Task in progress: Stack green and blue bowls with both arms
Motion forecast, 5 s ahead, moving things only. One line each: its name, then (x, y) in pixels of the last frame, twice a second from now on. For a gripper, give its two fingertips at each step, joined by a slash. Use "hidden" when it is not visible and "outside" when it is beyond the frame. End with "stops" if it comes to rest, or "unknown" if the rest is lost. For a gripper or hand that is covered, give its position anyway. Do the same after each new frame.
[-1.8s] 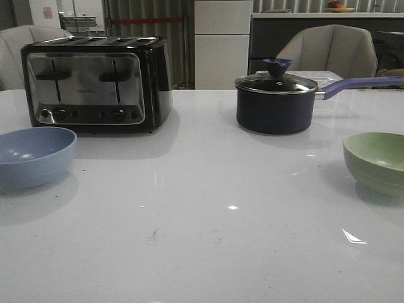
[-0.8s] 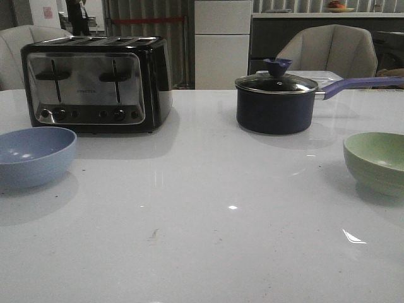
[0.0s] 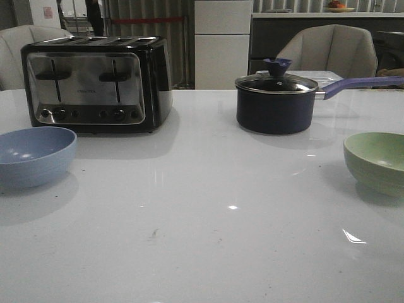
green bowl: (393, 164) (393, 164) (393, 164) (393, 164) (393, 164) (393, 164) (393, 164) (386, 155) (375, 139) (287, 149) (228, 164)
robot's right gripper: outside outside outside outside outside outside outside outside outside (307, 121)/(318, 119) (243, 164)/(254, 162)

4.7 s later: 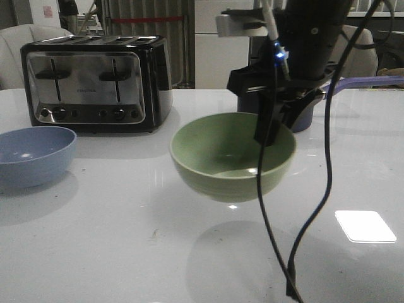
green bowl: (233, 157) (224, 171) (215, 184) (211, 190) stops
blue bowl: (27, 157) (27, 157) (27, 157) (27, 157) (27, 157) (27, 157) (27, 157) (27, 157) (27, 157) (27, 157) (25, 149)
robot's right gripper: (265, 145)/(276, 142) (242, 178)/(254, 176) (233, 183)/(263, 176) (251, 88)/(285, 82) (395, 39)/outside outside stops

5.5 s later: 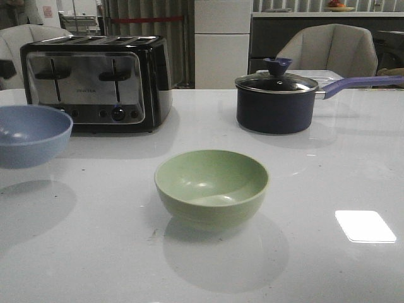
blue bowl: (21, 136) (111, 94) (188, 70) (204, 130) (212, 159) (210, 171) (211, 178) stops
robot's left gripper: outside (49, 43)/(58, 43) (149, 51)/(157, 51) (166, 119)/(174, 120) (174, 142)/(181, 144) (173, 146)/(180, 148) (167, 157)/(190, 163) (160, 44)/(187, 44) outside outside outside

